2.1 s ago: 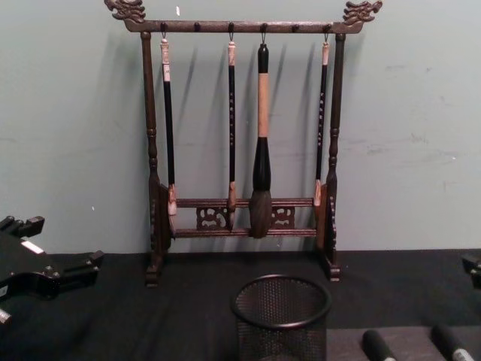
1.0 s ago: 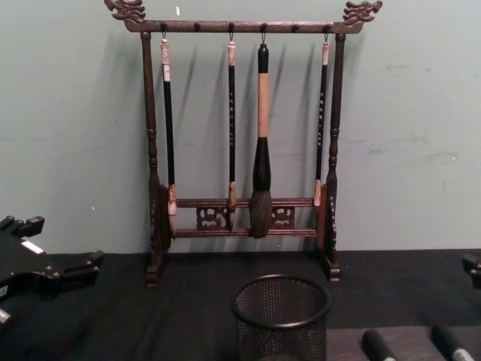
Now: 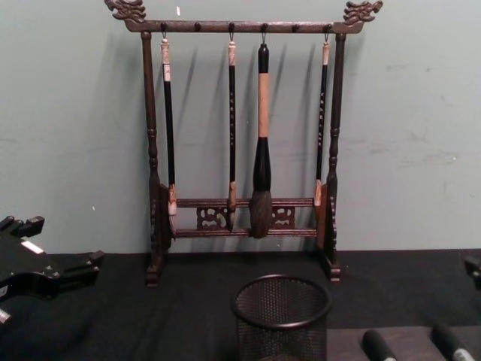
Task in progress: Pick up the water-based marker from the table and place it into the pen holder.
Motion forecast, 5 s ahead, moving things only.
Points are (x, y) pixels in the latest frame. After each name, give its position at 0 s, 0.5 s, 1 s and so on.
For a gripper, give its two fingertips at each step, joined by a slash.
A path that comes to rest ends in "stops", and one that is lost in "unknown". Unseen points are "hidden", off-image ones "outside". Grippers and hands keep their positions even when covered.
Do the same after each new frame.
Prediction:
robot's right gripper: (472, 265)/outside (464, 275)/outside (439, 300)/outside (432, 331)/outside (433, 346)/outside (433, 359)/outside outside outside outside/(479, 344) (443, 359)/(469, 349) (452, 357)/(464, 352)

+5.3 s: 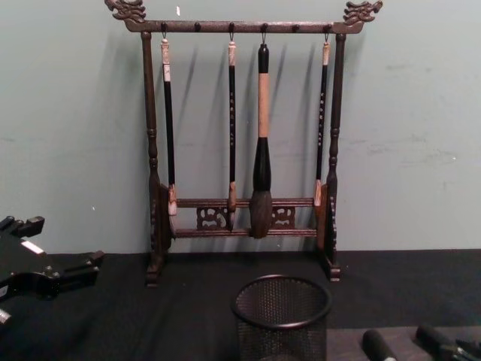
silver marker with black cap: (467, 359) (463, 338) (459, 306) (453, 287) (431, 270) (385, 254) (338, 239) (303, 233) (276, 234) (262, 232) (257, 233)
robot's right gripper: (449, 354)/(460, 348) (444, 321)/(456, 316) (442, 293)/(453, 288) (433, 286)/(444, 280) (412, 253)/(423, 246) (355, 229)/(366, 222) (308, 216)/(320, 209) (276, 213)/(287, 206) (248, 217)/(259, 210) (237, 215)/(249, 208) (234, 217)/(245, 209)

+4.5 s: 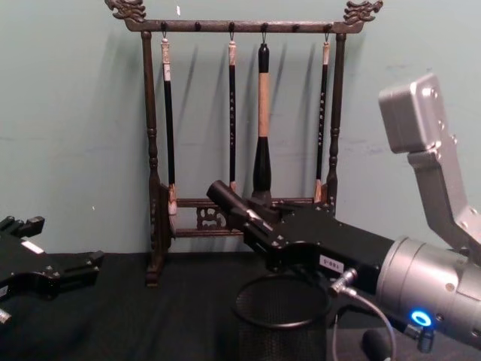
silver marker with black cap: (262, 232) (257, 233) (263, 268) (269, 303) (271, 317) stops
robot's right gripper: (237, 215)/(249, 208) (234, 217)/(245, 209) (223, 222)/(253, 203) (214, 230)/(264, 197) (230, 228)/(281, 195) (265, 226)/(316, 197) (297, 222)/(352, 197) (309, 231)/(365, 211) (325, 253)/(383, 237) (339, 275)/(398, 258) (345, 295)/(405, 274)

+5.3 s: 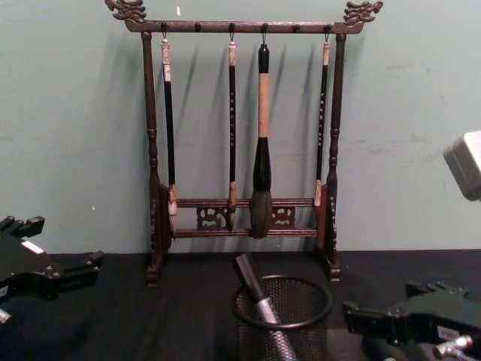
silver marker with black cap: (401, 359) (401, 359) (401, 359) (401, 359) (401, 359) (401, 359) (400, 359) (398, 359) (397, 359) (397, 359) (398, 335)
robot's right gripper: (350, 311)/(410, 289) (351, 336)/(410, 313) (351, 350)/(410, 328) (350, 359)/(409, 338) outside/(409, 344) outside/(409, 348) outside/(406, 348) outside/(393, 352) (374, 359)/(388, 355) (372, 347)/(386, 342) (366, 314)/(380, 310)

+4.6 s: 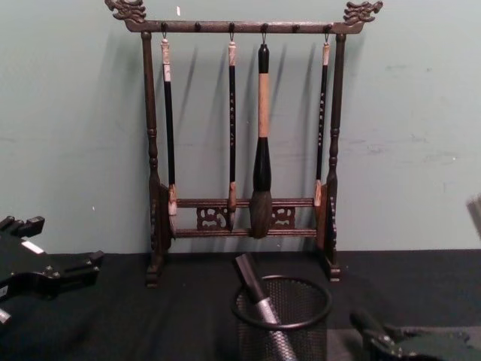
silver marker with black cap: (397, 359) (399, 329) (405, 307) (405, 286) (383, 265) (354, 246) (323, 234) (297, 231) (282, 236) (275, 238) (271, 238)
robot's right gripper: (371, 339)/(385, 334) (366, 306)/(380, 303) (374, 280)/(388, 277) (376, 256)/(390, 253) (354, 235)/(368, 231) (324, 218)/(338, 214) (292, 201)/(306, 197) (268, 204)/(281, 199) (252, 210)/(266, 205) (245, 216)/(259, 210) (241, 215)/(255, 210)

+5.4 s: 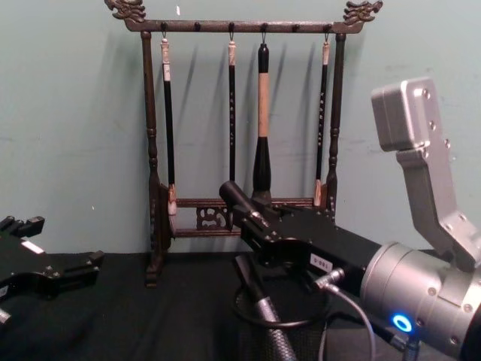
silver marker with black cap: (268, 238) (273, 284) (277, 316) stops
robot's right gripper: (239, 213)/(253, 207) (236, 214)/(256, 206) (222, 220)/(269, 201) (218, 222)/(273, 200) (233, 225)/(288, 204) (279, 223)/(335, 205) (327, 221)/(384, 207) (355, 243)/(414, 229) (362, 271)/(421, 258) stops

